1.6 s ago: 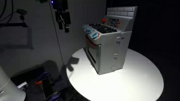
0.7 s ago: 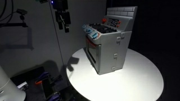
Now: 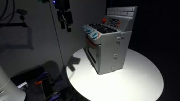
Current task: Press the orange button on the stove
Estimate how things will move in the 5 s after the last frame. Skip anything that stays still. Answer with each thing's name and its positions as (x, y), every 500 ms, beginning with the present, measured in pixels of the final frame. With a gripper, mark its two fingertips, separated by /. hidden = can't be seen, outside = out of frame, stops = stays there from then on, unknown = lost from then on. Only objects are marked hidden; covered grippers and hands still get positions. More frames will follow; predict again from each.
gripper: (69, 32)/(64, 30) (76, 30)/(70, 27) (85, 26)/(80, 25) (95, 24)/(90, 23) (102, 23)/(98, 23) (103, 23)/(99, 23) (103, 23)/(99, 23) (106, 23)/(101, 22) (110, 22)/(106, 21) (116, 22)/(112, 21) (120, 23)/(116, 21)

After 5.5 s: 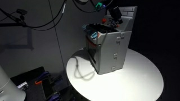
gripper: (121, 23)/(117, 22) (122, 23)/(117, 22) (121, 24)/(117, 23) (122, 24)/(118, 23) (123, 24)/(118, 23) (123, 24)/(118, 23) (123, 24)/(119, 23) (123, 24)/(119, 23) (119, 25)/(116, 23) (112, 22)/(108, 19) (105, 18)/(101, 17)

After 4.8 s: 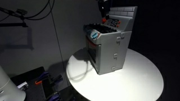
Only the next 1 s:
gripper: (108, 19)/(104, 17) (100, 16)/(96, 15) (92, 10)/(87, 10)

